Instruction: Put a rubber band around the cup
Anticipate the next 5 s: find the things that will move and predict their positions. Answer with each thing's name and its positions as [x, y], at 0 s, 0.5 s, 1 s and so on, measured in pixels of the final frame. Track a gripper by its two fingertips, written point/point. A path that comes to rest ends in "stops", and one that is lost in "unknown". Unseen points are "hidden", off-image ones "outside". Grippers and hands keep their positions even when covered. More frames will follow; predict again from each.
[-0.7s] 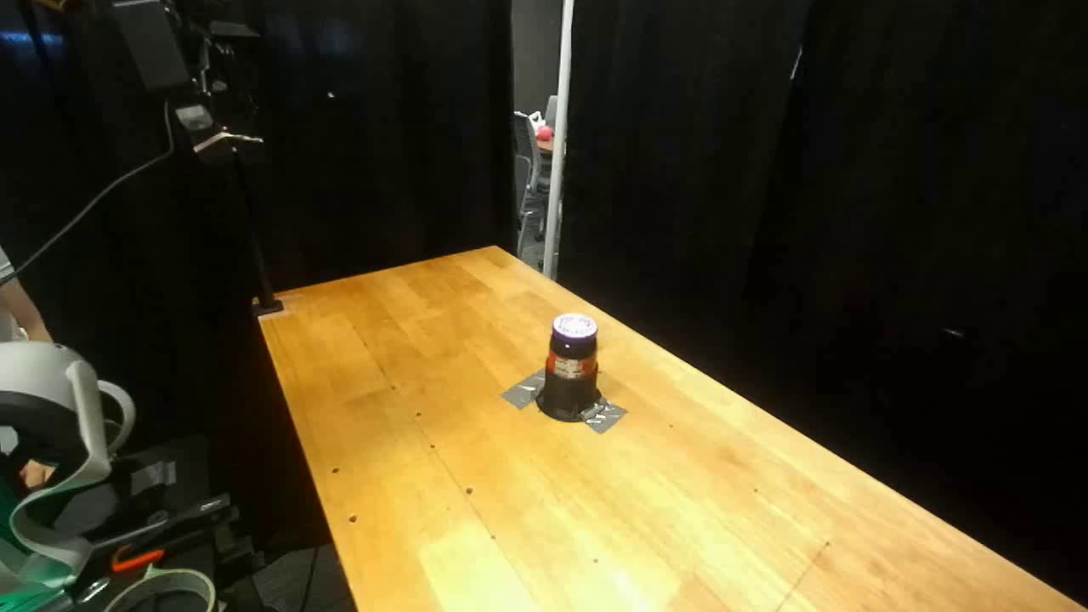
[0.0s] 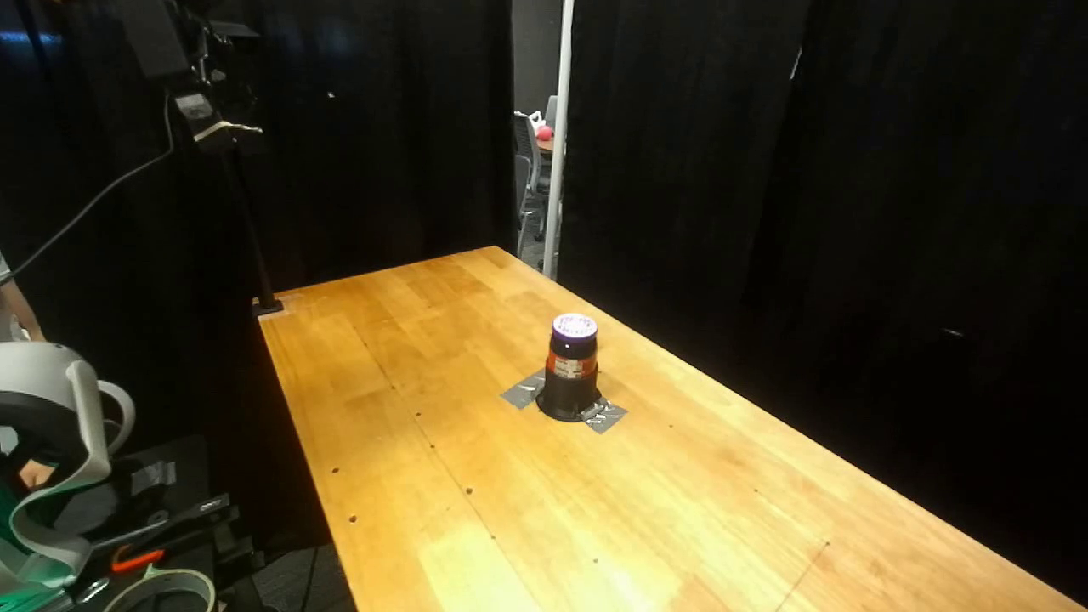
tan rubber band: [228, 129] [329, 172] [431, 214] [528, 256] [562, 290] [583, 318] [586, 337] [581, 342] [563, 340] [542, 346] [532, 353]
gripper: [229, 146]/[261, 149] [344, 154]/[345, 154] [486, 206]/[462, 189] [544, 266]/[517, 245] [582, 305]/[556, 282] [600, 333]/[574, 308] [599, 351]/[577, 324] [591, 363]/[571, 335] [575, 354]/[555, 325] [544, 377]/[527, 341] [534, 375]/[524, 349]

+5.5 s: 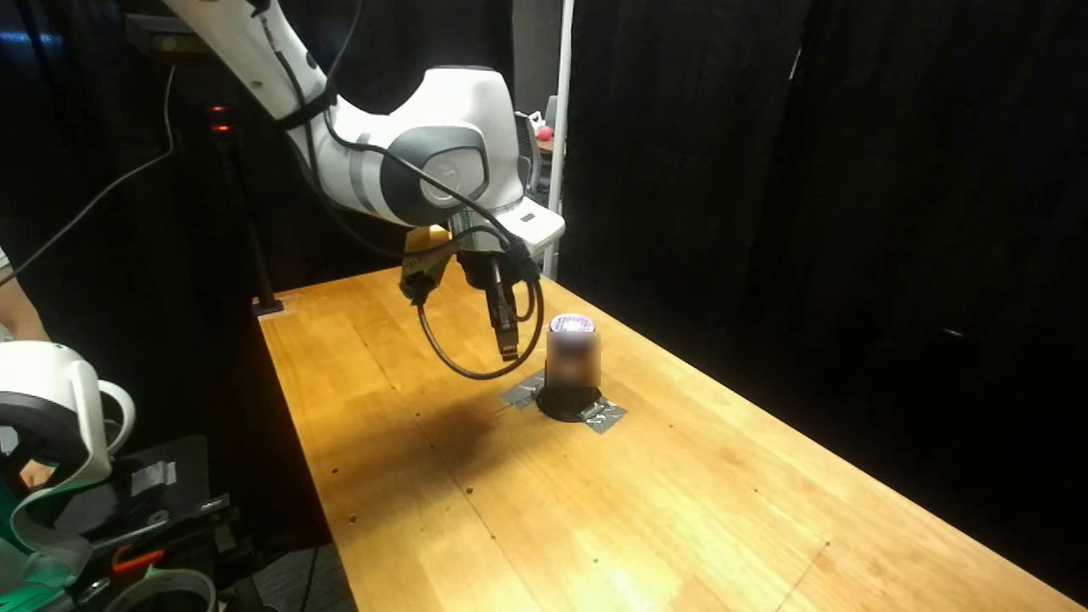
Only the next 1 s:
tan rubber band: [508, 345] [540, 337] [553, 327]
gripper: [510, 359]/[509, 352] [536, 353]/[536, 350] [570, 337]/[571, 335]

